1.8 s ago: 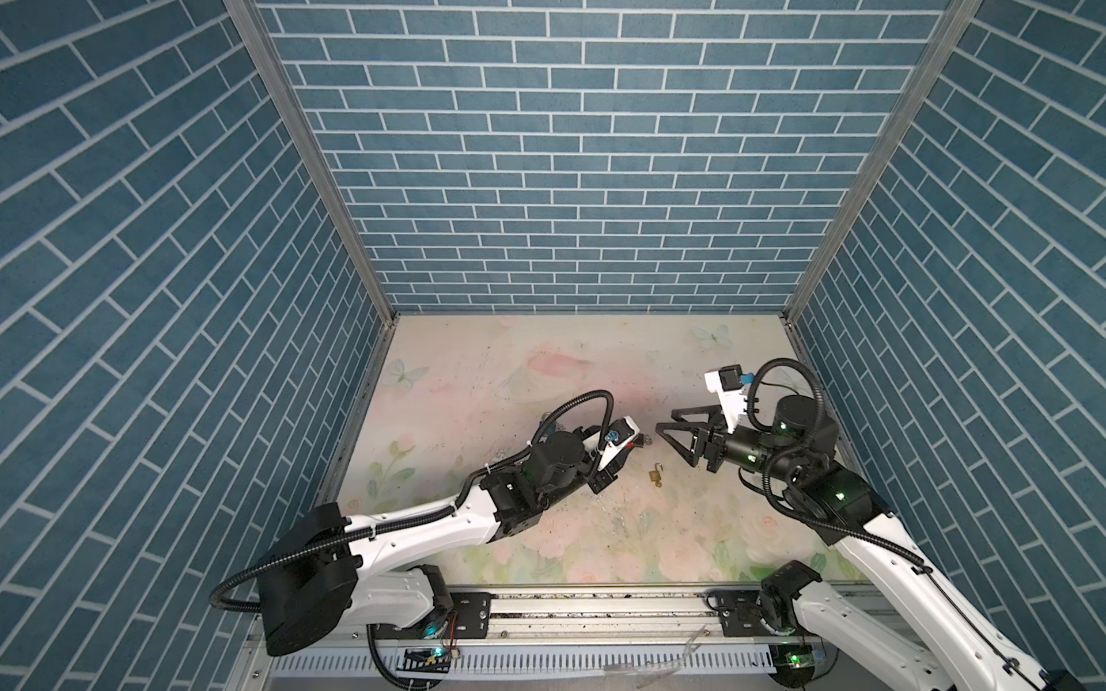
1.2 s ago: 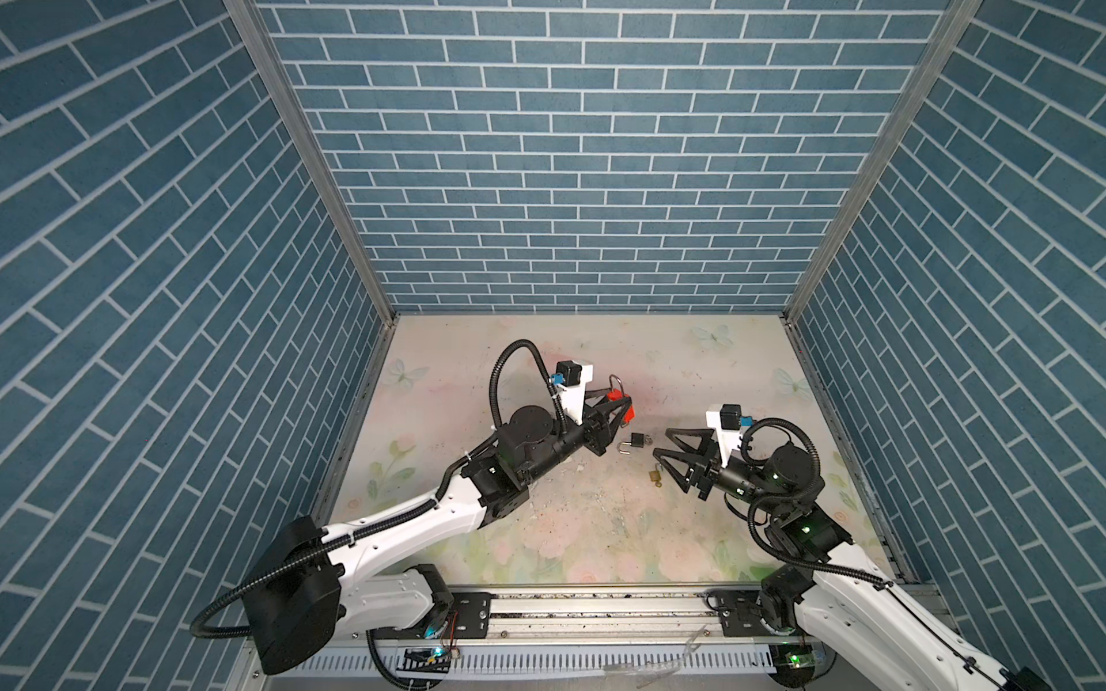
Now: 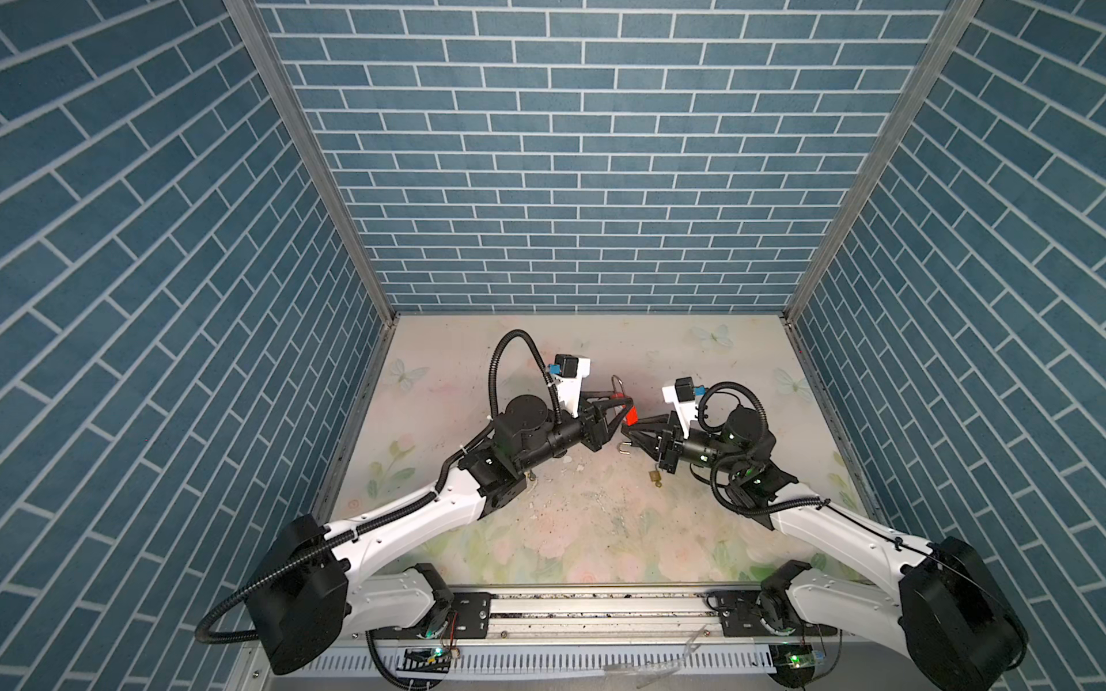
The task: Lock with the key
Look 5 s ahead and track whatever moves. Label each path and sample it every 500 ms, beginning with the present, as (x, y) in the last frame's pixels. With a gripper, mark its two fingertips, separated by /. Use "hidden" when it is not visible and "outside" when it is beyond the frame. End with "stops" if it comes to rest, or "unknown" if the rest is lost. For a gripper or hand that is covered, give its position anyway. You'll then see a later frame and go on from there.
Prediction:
red padlock: (624, 404) (620, 396) (589, 396) (557, 397) (532, 397) hidden (586, 513) stops
black-headed key: hidden hidden hidden hidden (620, 460) (634, 454) (650, 461) (650, 461) (649, 465) (642, 489) (627, 527)
robot's left gripper: (618, 395)/(631, 401) (610, 389)/(626, 389) (594, 404)/(610, 398) (585, 415)/(597, 404) (521, 399)/(529, 385) (562, 443)/(580, 443) (579, 496)/(594, 508) (581, 512)/(595, 525) (576, 515)/(596, 534) (566, 441)/(596, 457) (533, 424)/(568, 432)
robot's right gripper: (623, 427)/(624, 424) (621, 421)/(621, 420) (614, 429)/(614, 429) (612, 438)/(612, 437) (623, 470)/(623, 469) (637, 460)/(638, 460) (651, 466)/(652, 465) (653, 469)/(654, 469) (654, 472)/(655, 472) (647, 492)/(648, 492) (634, 540)/(635, 540)

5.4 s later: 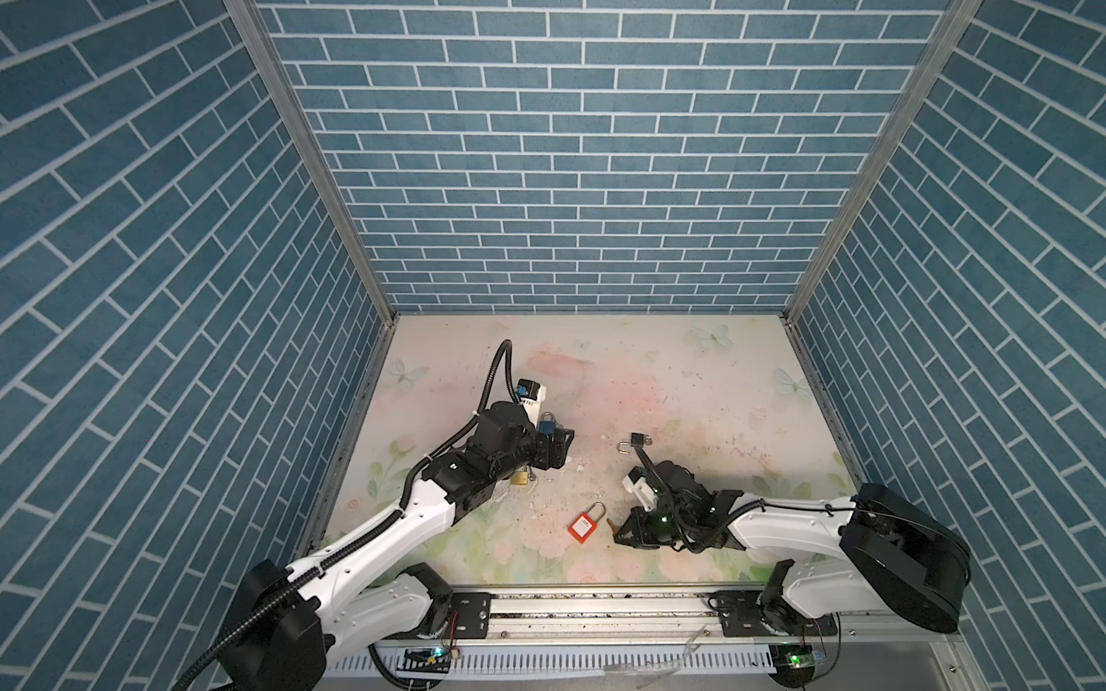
robot's left gripper: (538, 425)/(573, 433) (538, 425)/(572, 433) (536, 425)/(571, 433) (531, 423)/(567, 430) (545, 412)/(581, 418) (596, 428)/(633, 433) (625, 462)/(658, 450) (625, 462)/(655, 447) (621, 435)/(650, 421) (615, 419)/(644, 410) (642, 402)/(672, 395)
robot's right gripper: (615, 541)/(616, 541) (604, 543)/(609, 543) (597, 540)/(604, 540) (598, 524)/(616, 523) (656, 448)/(690, 452) (703, 433)/(737, 447) stops

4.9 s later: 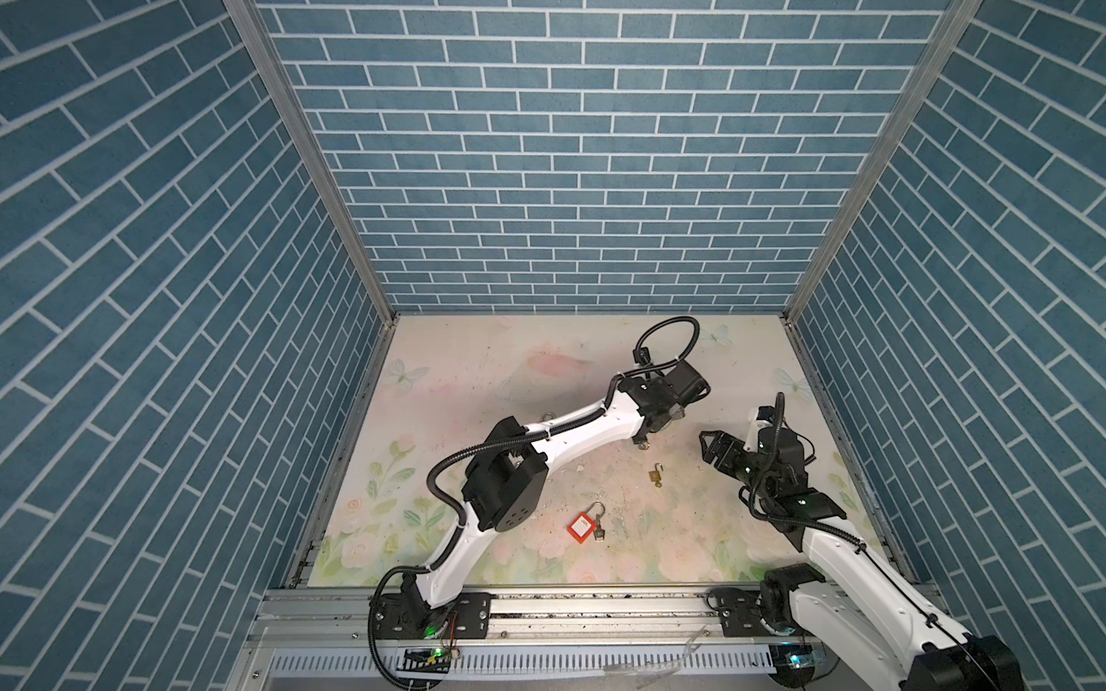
silver key with ring: (624, 446) hidden hidden hidden (624, 446) (624, 446) (624, 446) hidden hidden (641, 453) (645, 460)
robot's left gripper: (634, 404)/(666, 397) (632, 426)/(658, 420) (631, 431)/(652, 426) (627, 434)/(647, 429) (628, 434)/(642, 431) (629, 435)/(641, 432) (628, 433)/(641, 432) (612, 406)/(625, 411) (623, 439)/(629, 455) (635, 454)/(636, 471) (637, 461)/(637, 477)
robot's right gripper: (702, 434)/(731, 448) (702, 439)/(731, 452) (692, 463)/(717, 474) (686, 470)/(711, 479) (686, 470)/(711, 479) (685, 469)/(710, 477) (688, 452)/(713, 459) (700, 418)/(725, 424) (682, 420)/(701, 418) (652, 439)/(670, 436) (646, 445)/(662, 442)

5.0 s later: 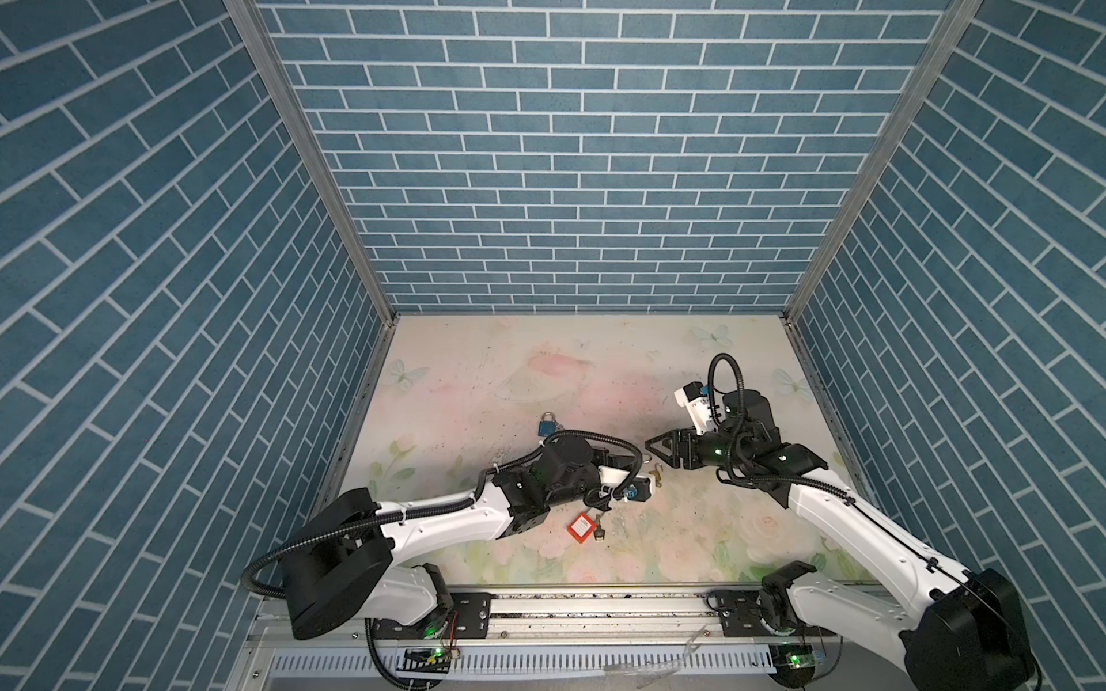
robot's left gripper: (637, 461)/(637, 477) (637, 457)/(638, 474) (637, 456)/(638, 472) (639, 458)/(640, 474) (639, 457)/(640, 473) (637, 450)/(639, 466) (635, 454)/(637, 470) (634, 455)/(637, 471) (633, 451)/(637, 467) (632, 435)/(640, 450) (615, 404)/(629, 407)
robot's right gripper: (646, 445)/(662, 442) (649, 451)/(659, 449) (653, 455)/(660, 453) (646, 464)/(652, 460) (645, 465)/(646, 464) (641, 457)/(642, 457) (635, 460)/(637, 459) (631, 461)/(632, 460) (632, 456)/(633, 456) (661, 428)/(677, 421) (661, 453)/(675, 445)

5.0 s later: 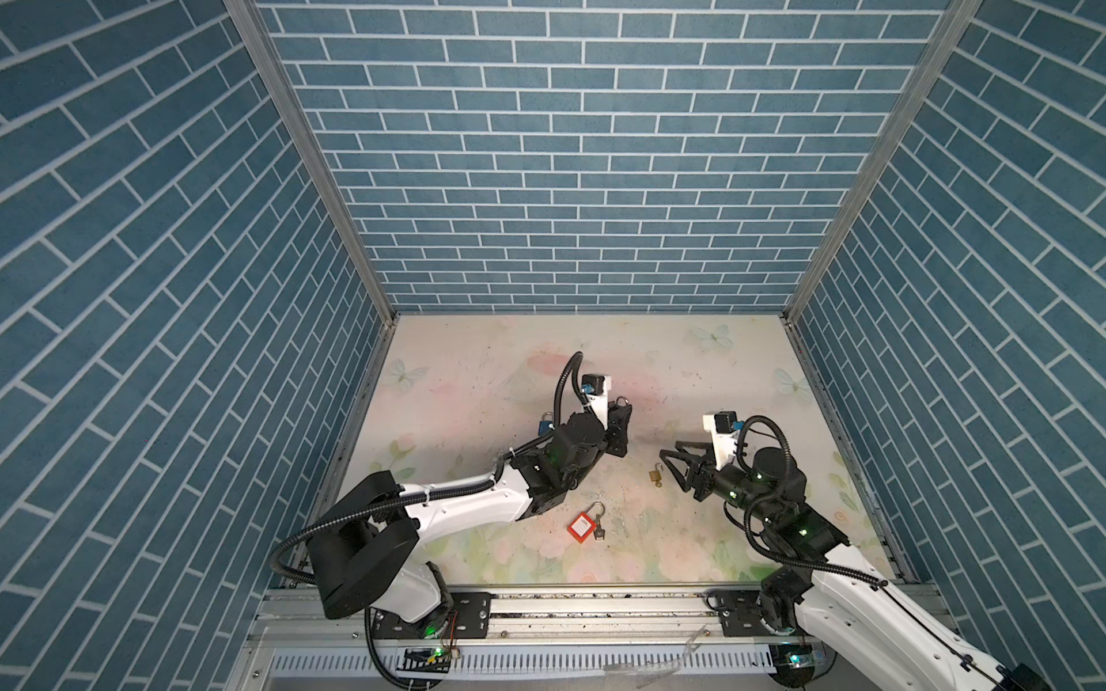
black padlock: (622, 408) (613, 414) (603, 420) (598, 419) (594, 416) hidden hidden hidden hidden hidden (608, 409)
silver key with ring: hidden hidden (612, 434) (610, 434) (608, 435) (620, 435) (632, 434) stops
robot's left gripper: (615, 404)/(629, 407) (597, 422)/(605, 414) (598, 421)/(604, 413) (598, 421)/(604, 413) (590, 416)/(596, 408) (577, 386)/(586, 378) (604, 391)/(617, 394) (613, 391)/(620, 401) (609, 403)/(616, 413) (605, 392)/(618, 414) (582, 349)/(607, 369)
robot's right gripper: (661, 453)/(675, 445) (630, 443)/(641, 437) (613, 437)/(621, 433) (610, 434)/(612, 432) (610, 435)/(610, 434) (627, 439)/(628, 439) (649, 431)/(650, 431) (649, 433)/(649, 433) stops

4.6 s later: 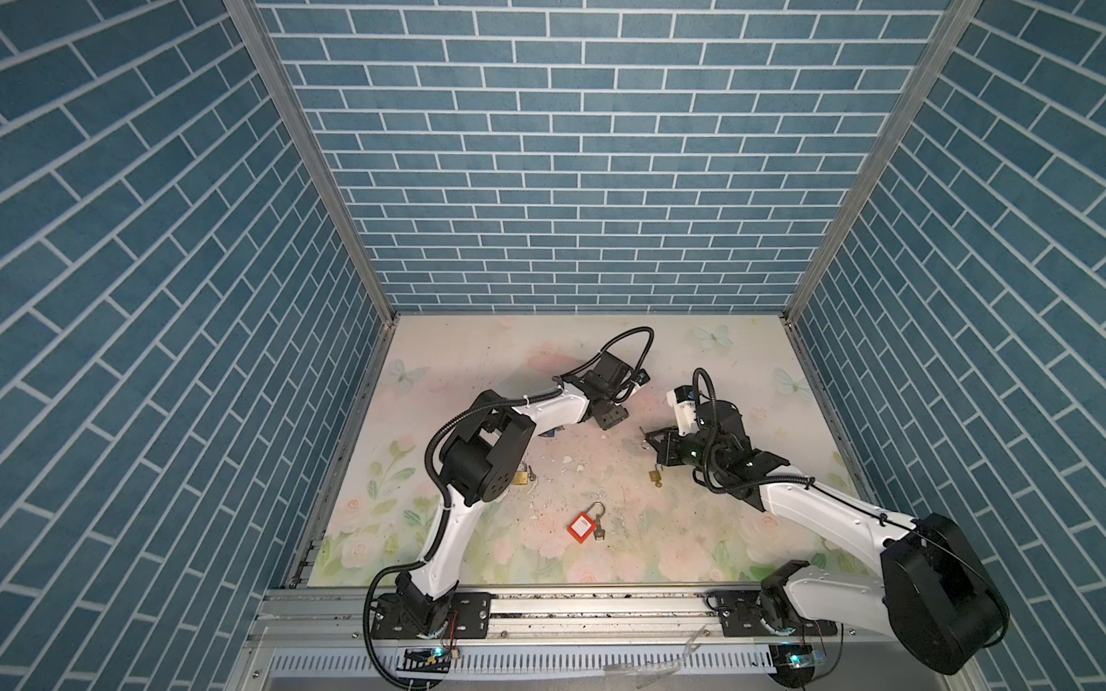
silver key with ring: (643, 437) (639, 436) (631, 433) (622, 425) stops
robot's left gripper: (603, 390)/(617, 413) (566, 342)/(599, 362) (531, 374)/(570, 389) (533, 376)/(571, 393) (534, 378)/(572, 396) (535, 378)/(572, 396) (534, 377)/(572, 396) (494, 371)/(537, 375) (531, 399)/(572, 401) (596, 460)/(633, 448) (629, 468)/(660, 462)
robot's right gripper: (648, 436)/(648, 436) (646, 439)/(646, 439) (635, 429)/(636, 429) (626, 421)/(626, 421) (619, 418)/(620, 418) (614, 416)/(619, 420) (611, 414)/(616, 418) (617, 411)/(633, 421) (663, 437)/(685, 445) (692, 448)/(721, 459) (702, 453)/(730, 463)

